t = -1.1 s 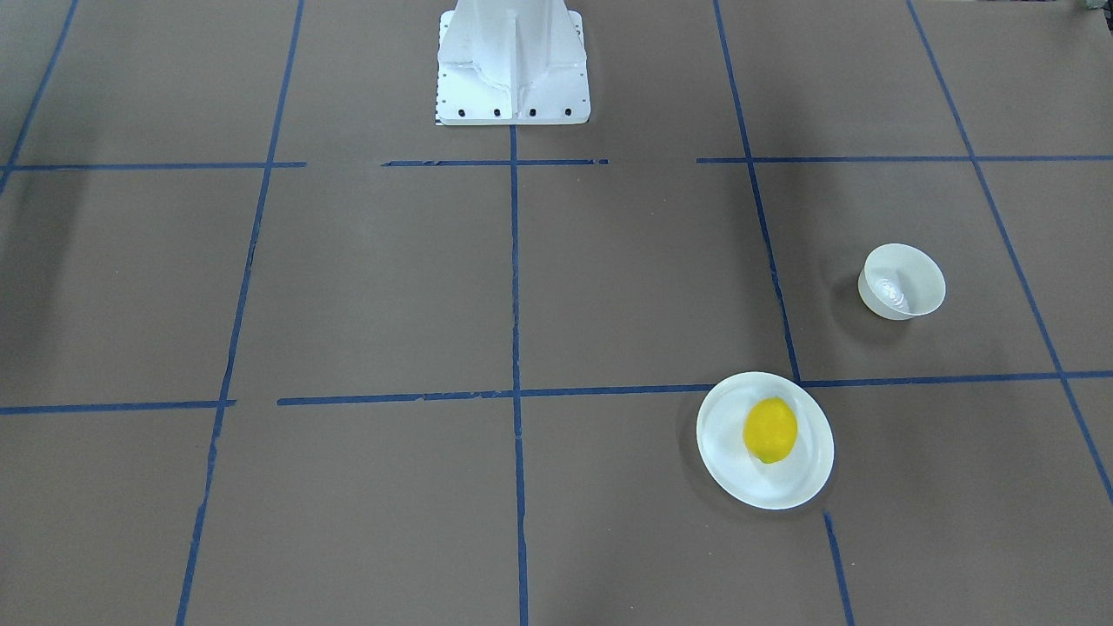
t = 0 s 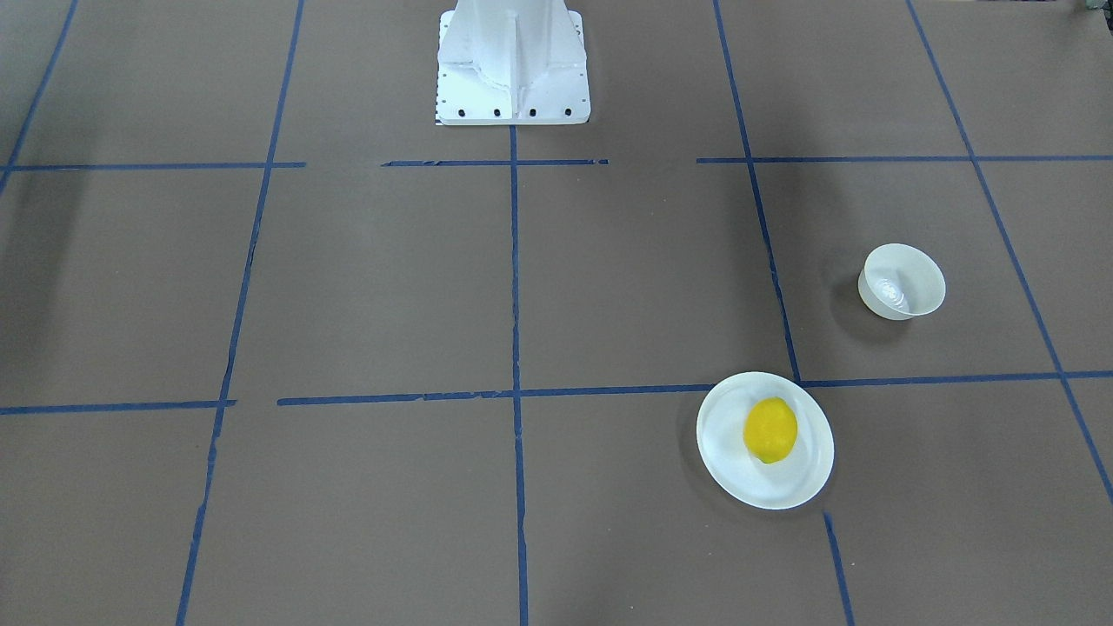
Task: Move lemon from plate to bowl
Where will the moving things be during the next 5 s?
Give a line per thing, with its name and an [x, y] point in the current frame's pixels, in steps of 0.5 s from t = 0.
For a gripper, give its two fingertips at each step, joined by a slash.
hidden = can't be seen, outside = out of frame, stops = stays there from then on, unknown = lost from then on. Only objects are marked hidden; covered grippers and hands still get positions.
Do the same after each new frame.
yellow lemon: [770, 429] [770, 429] [770, 429] [770, 429] [770, 429] [770, 429] [793, 442] [827, 461] [892, 402] [958, 337] [968, 299]
robot's left gripper: outside outside/[1054, 290] [938, 392]/[865, 370] [833, 430]/[765, 413] [812, 442]/[747, 429] [802, 439]/[739, 426] [792, 436]/[742, 426] [838, 453]/[790, 452] [934, 419]/[889, 433] [976, 328]/[934, 339] [983, 286]/[945, 294]

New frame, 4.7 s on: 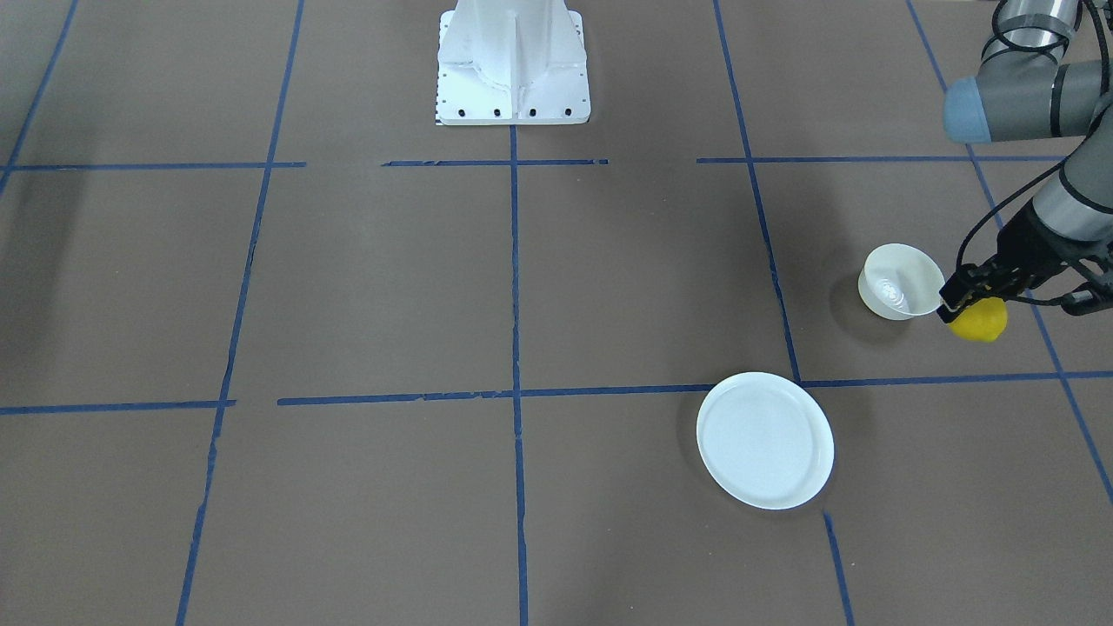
yellow lemon: [979, 317] [962, 290] [942, 288] [922, 289] [908, 290] stops
robot's left gripper: [984, 308]/[943, 317] [972, 283]/[934, 290] [944, 278]/[906, 286] [945, 272]/[895, 282] [972, 274]/[916, 277] outside/[1063, 258] outside outside stops

